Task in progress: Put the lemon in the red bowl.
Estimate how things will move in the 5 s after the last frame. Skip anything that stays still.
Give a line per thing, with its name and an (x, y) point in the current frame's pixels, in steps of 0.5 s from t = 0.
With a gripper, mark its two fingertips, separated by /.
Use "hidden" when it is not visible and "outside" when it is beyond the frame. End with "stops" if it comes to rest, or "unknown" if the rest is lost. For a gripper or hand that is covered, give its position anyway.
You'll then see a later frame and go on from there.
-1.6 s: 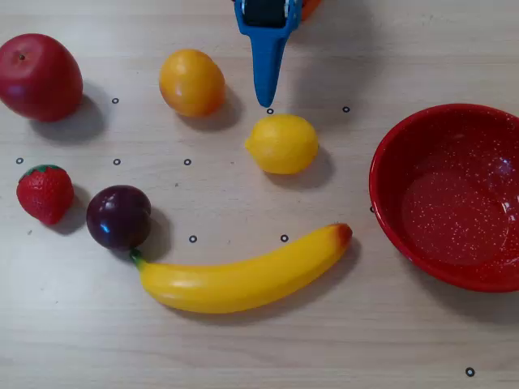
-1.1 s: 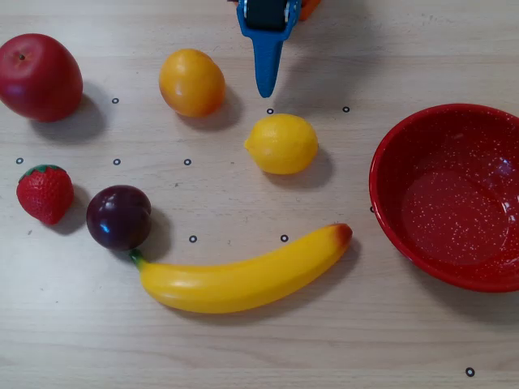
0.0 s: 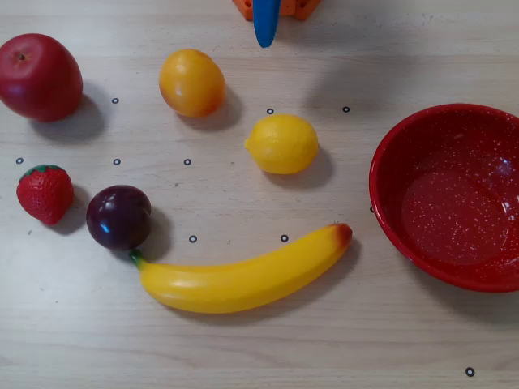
blue robot gripper: (265, 46)/(265, 41) (267, 82)/(269, 57) (269, 119)/(272, 74) (272, 155)/(276, 91) (275, 186)/(278, 104) (277, 202)/(280, 111) (276, 213)/(280, 117) (274, 210)/(279, 117) (272, 208)/(278, 117) (273, 206)/(279, 117) (278, 207)/(283, 117)

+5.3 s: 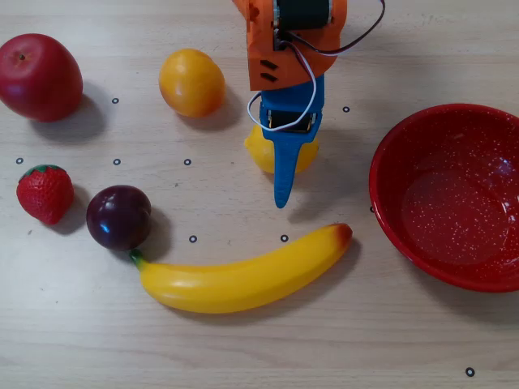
yellow lemon: (282, 143) (284, 146) (314, 120) (343, 93) (377, 87) (428, 164) (478, 240) (482, 212) (486, 185) (485, 185) (480, 176)
blue robot gripper: (281, 207)/(285, 117) (281, 194)/(285, 119) (317, 168)/(314, 95) (353, 141)/(342, 72) (394, 126)/(371, 63) (454, 162)/(404, 113) (513, 197)/(437, 163) (436, 139)/(397, 118) (359, 80)/(356, 73) (285, 92)/(285, 86) (280, 109)/(280, 103)

